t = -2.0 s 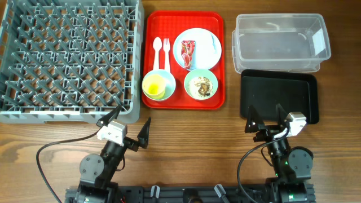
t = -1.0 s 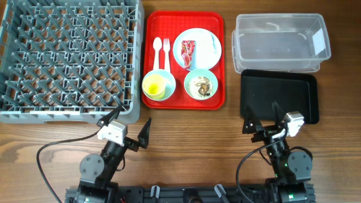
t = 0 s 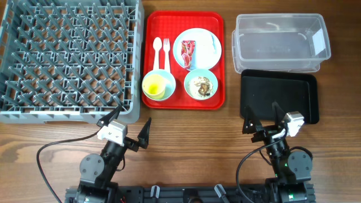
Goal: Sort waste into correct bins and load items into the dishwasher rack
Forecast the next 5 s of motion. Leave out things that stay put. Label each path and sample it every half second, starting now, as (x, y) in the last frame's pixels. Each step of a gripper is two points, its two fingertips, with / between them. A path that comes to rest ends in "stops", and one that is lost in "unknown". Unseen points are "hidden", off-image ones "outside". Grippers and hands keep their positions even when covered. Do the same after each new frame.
yellow cup: (154, 86) (154, 86) (154, 86) (154, 86) (154, 86) (154, 86) (154, 86) (154, 86) (156, 87) (156, 86) (165, 77)
robot's left gripper: (119, 106)/(147, 117) (121, 106)/(149, 118) (119, 100)/(148, 117) (118, 69)/(150, 77) (121, 84)/(152, 86) (99, 97)/(133, 90) (86, 102)/(122, 94) (80, 108)/(116, 100) stops
robot's right gripper: (248, 106)/(273, 102) (249, 105)/(270, 104) (250, 108)/(274, 98) (244, 73)/(272, 69) (221, 77)/(245, 73) (172, 87)/(197, 81) (161, 80)/(179, 78) (163, 83)/(172, 83) (167, 85)/(174, 85) (166, 84)/(172, 83) (168, 83)/(169, 83)

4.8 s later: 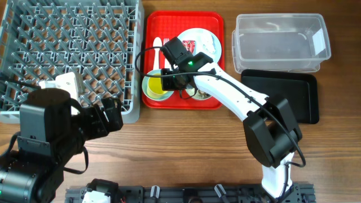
yellow cup: (157, 86) (176, 64) (188, 55) (184, 65) (160, 69) (156, 65) (156, 62) (141, 70) (122, 75) (112, 79) (115, 92)
robot's left gripper: (79, 108)/(116, 100) (80, 101)/(116, 93) (122, 77)/(150, 76) (137, 63)/(138, 63) (148, 69)/(145, 71) (155, 75)/(152, 77) (154, 74)/(153, 76) (148, 77)/(152, 82) (107, 85)/(124, 82) (103, 90)/(119, 84) (100, 94)/(116, 88)
robot's right gripper: (168, 84)/(169, 84) (186, 60)/(186, 60) (200, 55)/(200, 55) (193, 60)/(193, 60) (166, 61)/(166, 60) (165, 57)/(165, 56) (165, 58)/(164, 56) (180, 49)/(177, 41) (242, 64)/(270, 75) (246, 80)/(276, 88) (245, 81)/(276, 88)

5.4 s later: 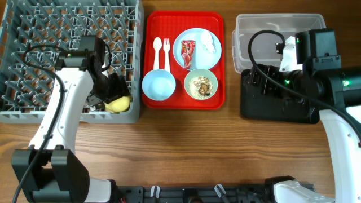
rice and food scraps: (201, 87) (201, 87) (201, 87) (201, 87) (201, 87) (201, 87) (201, 87) (201, 87) (201, 87) (203, 87) (207, 90)
robot's left gripper: (103, 105)/(126, 95) (94, 90)/(124, 78) (119, 89)/(149, 85) (105, 94)/(138, 88) (118, 89)/(153, 87) (118, 91)/(152, 89) (115, 96)/(150, 92) stops
robot's right gripper: (245, 81)/(276, 88) (241, 81)/(271, 87) (212, 78)/(233, 79) (186, 77)/(203, 77) (214, 71)/(232, 73) (213, 75)/(227, 77) (191, 86)/(204, 86) (189, 82)/(200, 82) (182, 83)/(192, 82) (185, 88)/(190, 88) (192, 89)/(194, 89)

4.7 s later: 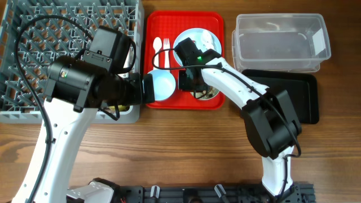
green bowl: (204, 85) (209, 89) (220, 85) (252, 84) (260, 94) (265, 83) (270, 85) (272, 82) (250, 81) (228, 82) (208, 91)
rice and food scraps: (205, 87) (209, 91) (219, 87) (256, 86) (270, 103) (263, 103) (265, 105) (265, 103) stops
robot's right gripper: (187, 87)/(192, 88) (195, 89)/(195, 89) (204, 79)/(205, 80) (243, 73)/(243, 73) (256, 86)/(256, 86) (266, 77)/(266, 78) (272, 78)/(272, 78) (273, 76)/(273, 76) (272, 75)/(272, 75) (208, 89)/(209, 89) (194, 94)/(194, 94)

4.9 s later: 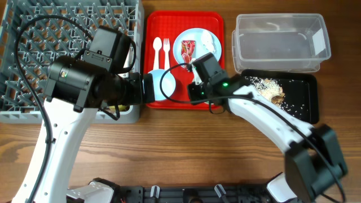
red wrapper: (188, 54) (188, 54) (188, 54) (187, 54) (185, 53) (206, 34) (242, 23) (244, 46) hidden (244, 46) (244, 46)
robot's right gripper: (193, 91)/(194, 91) (184, 94)/(200, 89) (184, 45)/(205, 42) (180, 53)/(195, 52) (184, 61)/(188, 60) (196, 47)/(196, 47) (255, 38)/(258, 38) (223, 36)/(240, 36) (194, 46)/(209, 42) (198, 51)/(211, 47) (205, 51)/(210, 49)

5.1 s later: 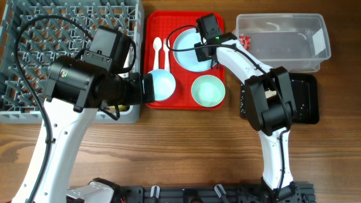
robot's right gripper: (206, 50)/(209, 50) (209, 55)/(210, 55) (242, 27)/(242, 27) (252, 37)/(272, 38) (255, 34)/(279, 32) (255, 70)/(289, 67) (252, 64)/(285, 65) (271, 65)/(310, 55) (248, 103)/(278, 95) (243, 108)/(271, 101) (243, 108)/(271, 101)

